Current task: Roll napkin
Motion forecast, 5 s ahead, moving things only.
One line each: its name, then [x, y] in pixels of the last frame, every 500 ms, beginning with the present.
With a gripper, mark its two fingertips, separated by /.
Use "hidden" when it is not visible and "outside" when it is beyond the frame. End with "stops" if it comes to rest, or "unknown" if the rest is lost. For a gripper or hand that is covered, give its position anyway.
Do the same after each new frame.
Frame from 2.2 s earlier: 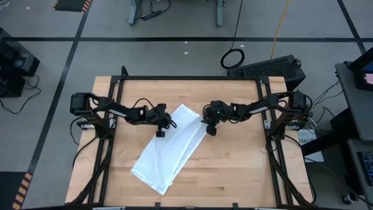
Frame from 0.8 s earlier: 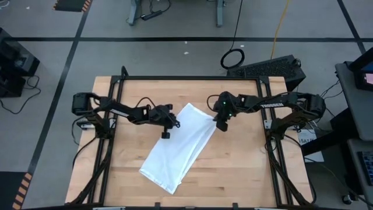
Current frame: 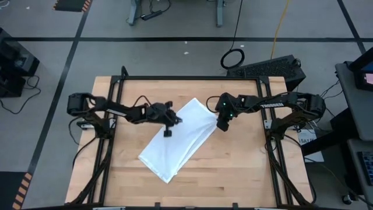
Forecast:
white cloth napkin: [180, 140] [180, 136] [180, 132] [179, 128] stops
robot's left gripper: [182, 120]/[182, 122] [174, 130]/[174, 131] [173, 122]/[173, 123] [175, 127]/[175, 129] [175, 136]/[175, 138] [175, 137]/[175, 138] [175, 137]/[175, 138] [174, 134]/[174, 136] [174, 134]/[174, 136] [174, 134]/[175, 136] [173, 129]/[174, 131]
robot's right gripper: [217, 120]/[217, 120] [217, 118]/[217, 118] [214, 122]/[215, 117] [201, 131]/[201, 125] [192, 136]/[191, 132] stops

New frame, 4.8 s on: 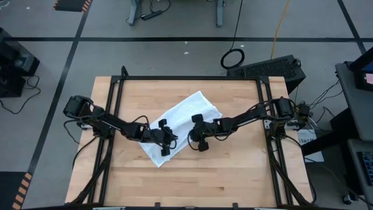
robot's left gripper: [178, 137]/[178, 138] [174, 124]/[174, 126] [175, 125]/[175, 126] [179, 131]/[179, 134] [176, 131]/[178, 136] [177, 133]/[178, 138] [177, 133]/[178, 139] [180, 133]/[181, 138] [182, 135]/[185, 143] [185, 134]/[188, 142] [187, 137]/[189, 144]

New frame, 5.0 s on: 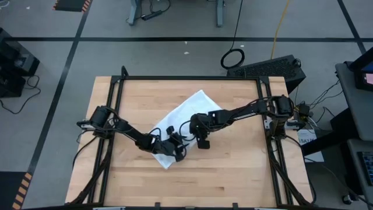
white cloth napkin: [182, 129] [185, 131] [186, 132] [186, 133] [187, 135] stops
robot's left gripper: [187, 137]/[189, 144] [183, 142]/[184, 146] [167, 162]/[166, 167] [163, 157]/[163, 162] [162, 161]/[162, 166] [160, 161]/[159, 165] [160, 153]/[160, 157] [161, 153]/[161, 157] [161, 153]/[161, 157] [157, 152]/[157, 155] [157, 153]/[157, 157]
robot's right gripper: [195, 136]/[195, 136] [198, 139]/[198, 139] [199, 139]/[199, 139] [203, 141]/[203, 141] [205, 142]/[205, 141] [219, 132]/[218, 128] [231, 128]/[231, 124] [231, 126]/[231, 125] [231, 125]/[231, 125] [231, 122]/[231, 122] [232, 119]/[232, 119]

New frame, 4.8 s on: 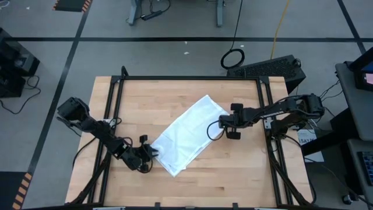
white cloth napkin: [189, 135] [188, 136] [188, 137] [188, 137] [188, 137] [183, 145] [183, 145] [183, 144] [182, 141] [180, 135] [183, 140]
robot's left gripper: [157, 152]/[157, 155] [157, 156]/[157, 159] [161, 158]/[160, 162] [162, 143]/[162, 146] [158, 144]/[158, 147] [160, 161]/[160, 165] [167, 148]/[167, 152] [176, 125]/[176, 125] [173, 115]/[173, 115] [173, 117]/[173, 117] [171, 118]/[171, 118]
robot's right gripper: [232, 121]/[232, 121] [233, 118]/[233, 118] [230, 118]/[232, 112] [205, 127]/[207, 123] [208, 115]/[208, 115] [202, 112]/[202, 112] [198, 129]/[198, 129] [197, 133]/[197, 133] [194, 130]/[194, 130] [193, 121]/[193, 121] [195, 128]/[195, 128]

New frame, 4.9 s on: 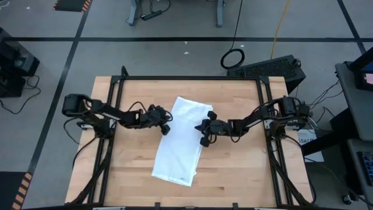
white cloth napkin: [183, 141] [184, 139] [184, 136] [183, 130] [183, 130] [183, 130] [186, 128] [186, 128] [185, 129] [184, 132] [182, 133]
robot's left gripper: [171, 118]/[171, 118] [172, 135]/[172, 135] [171, 133]/[171, 133] [171, 115]/[171, 115] [173, 139]/[173, 139] [164, 151]/[164, 151] [161, 143]/[161, 143] [164, 143]/[164, 144] [171, 140]/[171, 140] [166, 136]/[166, 137] [166, 136]/[166, 136]
robot's right gripper: [195, 127]/[195, 127] [195, 126]/[195, 126] [204, 125]/[204, 125] [205, 137]/[205, 137] [208, 136]/[208, 136] [216, 136]/[216, 136] [217, 149]/[217, 149] [224, 139]/[224, 139] [222, 138]/[222, 138] [214, 153]/[214, 152] [222, 160]/[222, 159]

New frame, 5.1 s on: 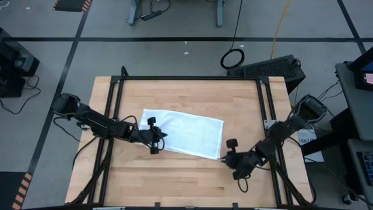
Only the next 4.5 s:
white cloth napkin: [181, 133] [181, 133] [181, 133] [181, 133] [181, 133] [181, 133] [182, 132] [185, 133] [187, 135] [187, 140]
robot's left gripper: [167, 135]/[167, 135] [168, 134]/[168, 134] [168, 133]/[168, 134] [168, 133]/[168, 133] [168, 132]/[168, 132] [168, 131]/[168, 132] [161, 141]/[161, 142] [152, 146]/[152, 152] [145, 144]/[145, 150] [146, 150]/[146, 151]
robot's right gripper: [221, 161]/[221, 159] [220, 161]/[218, 155] [215, 160]/[214, 156] [216, 160]/[215, 157] [218, 159]/[217, 154] [217, 157]/[216, 157] [218, 155]/[218, 155] [222, 147]/[222, 147] [225, 146]/[225, 146] [225, 149]/[225, 149]

